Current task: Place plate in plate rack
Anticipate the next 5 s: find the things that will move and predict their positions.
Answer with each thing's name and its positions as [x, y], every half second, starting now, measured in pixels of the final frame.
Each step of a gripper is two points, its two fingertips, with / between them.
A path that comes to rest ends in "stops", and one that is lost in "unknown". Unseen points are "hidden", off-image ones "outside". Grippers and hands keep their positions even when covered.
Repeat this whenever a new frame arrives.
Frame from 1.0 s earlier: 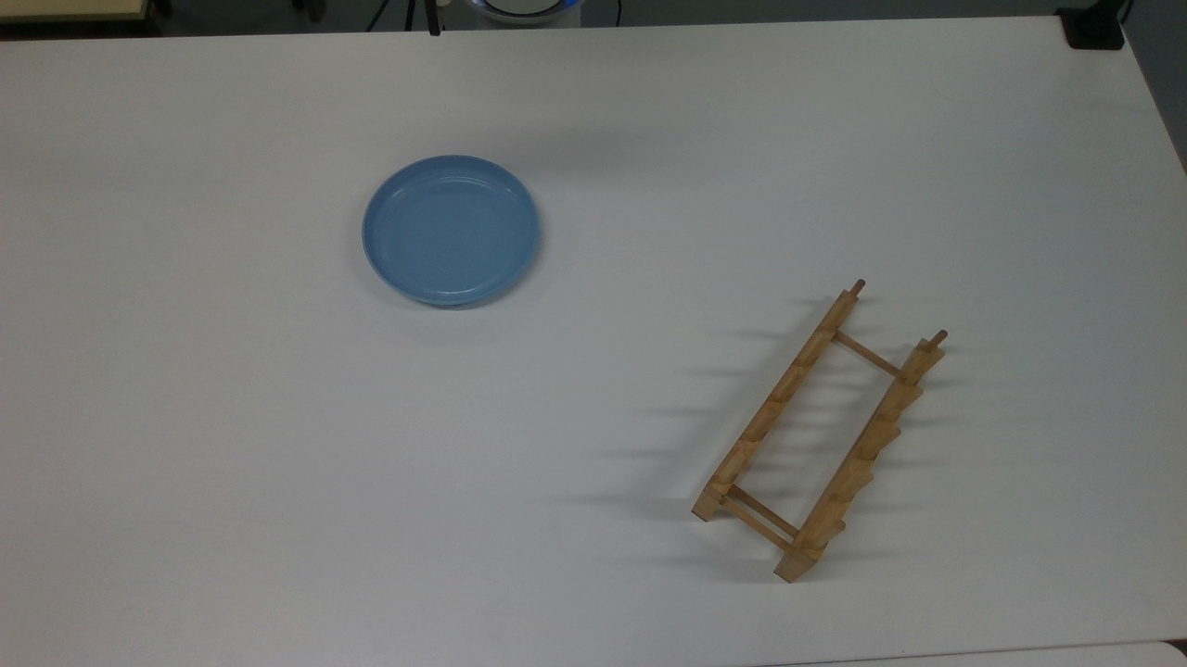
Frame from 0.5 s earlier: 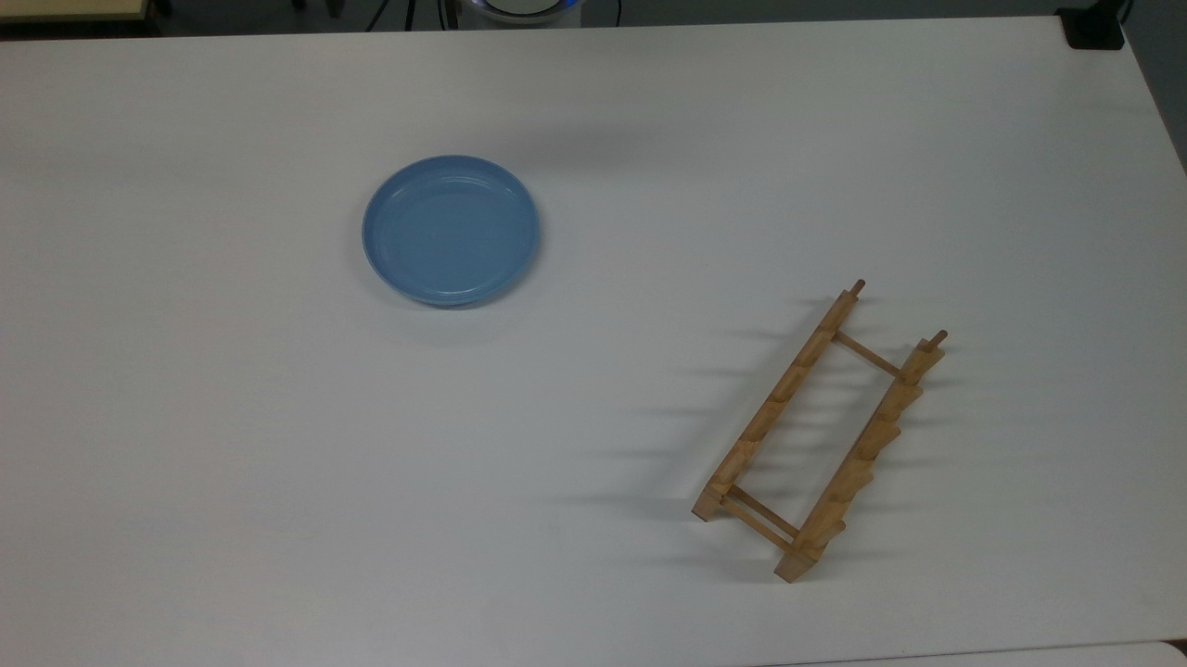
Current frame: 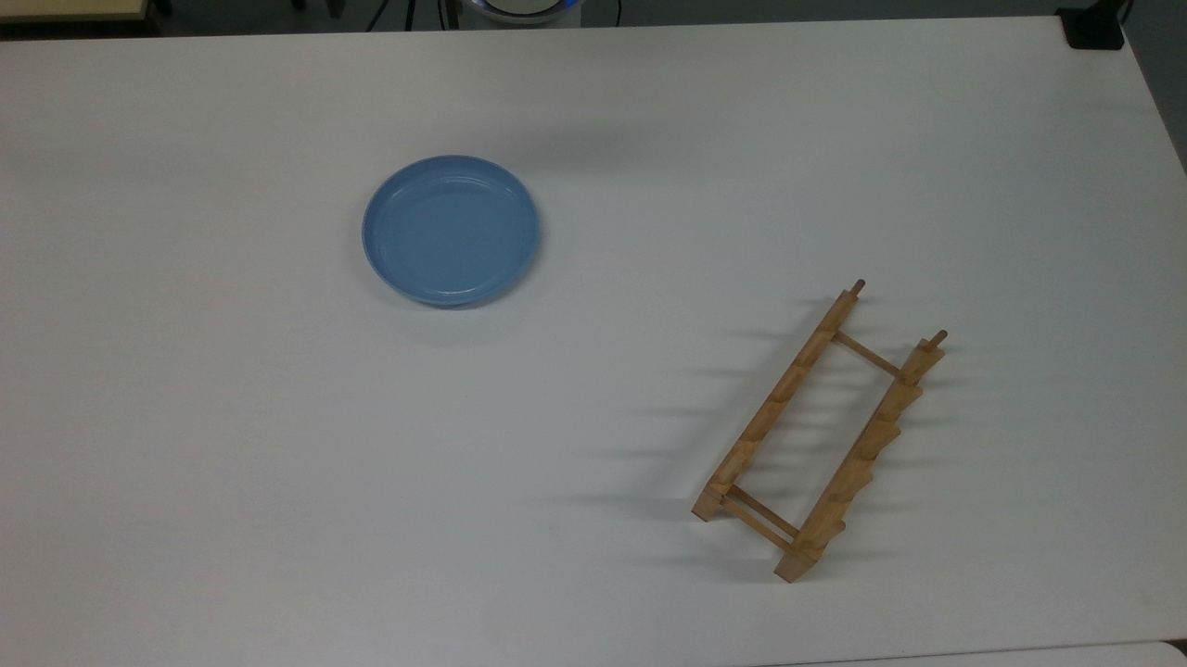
blue plate: [451, 232] [451, 232] [451, 232] [451, 232] [451, 232] [451, 232] [451, 232] [451, 232] [452, 247] [437, 264] [472, 274]
gripper: [342, 16]/[449, 26] [342, 16]/[449, 26] [330, 20]/[439, 18] [261, 30]/[365, 11] [250, 95]/[342, 84] [299, 186]/[381, 180] [333, 243]/[410, 243] [360, 256]/[393, 257] [365, 258]/[374, 259] [332, 254]/[337, 254] [360, 230]/[367, 231]

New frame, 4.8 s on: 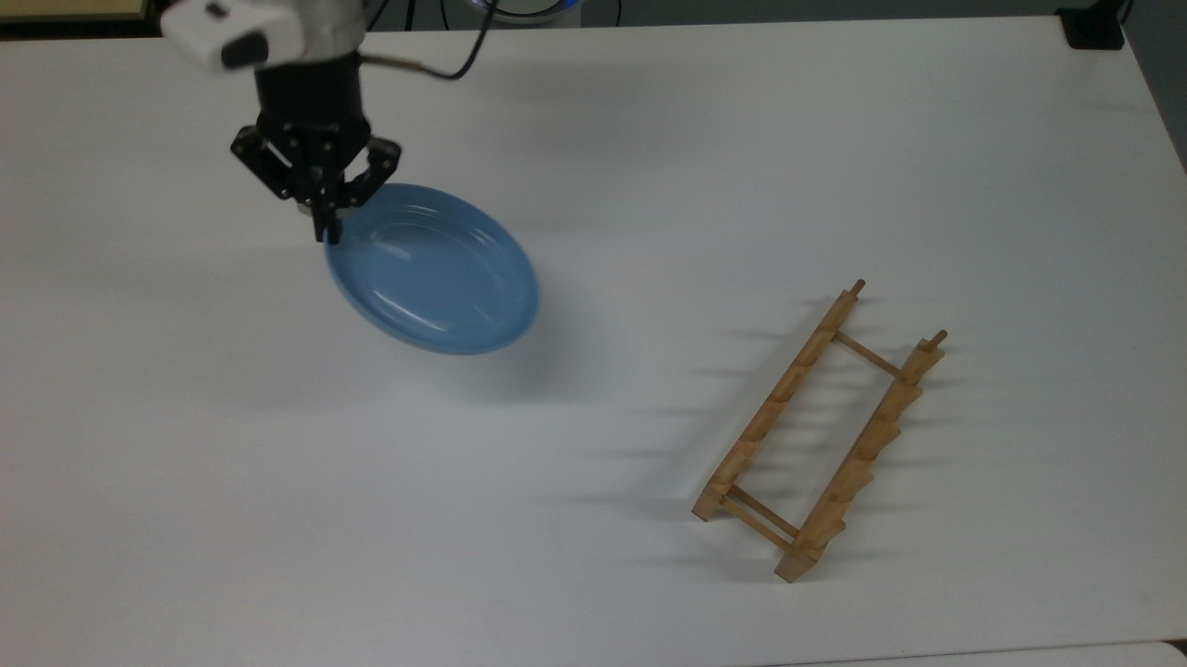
blue plate: [432, 269] [537, 282] [643, 307] [708, 367] [786, 383] [818, 433] [780, 444] [795, 456] stops
gripper: [326, 241]/[332, 242] [417, 220]/[424, 222] [530, 207]/[538, 211] [596, 277]/[602, 281] [687, 301]/[694, 304] [746, 372]/[751, 375] [738, 391]/[756, 399] [722, 367]/[786, 397] [722, 158]/[868, 192] outside/[685, 7] outside

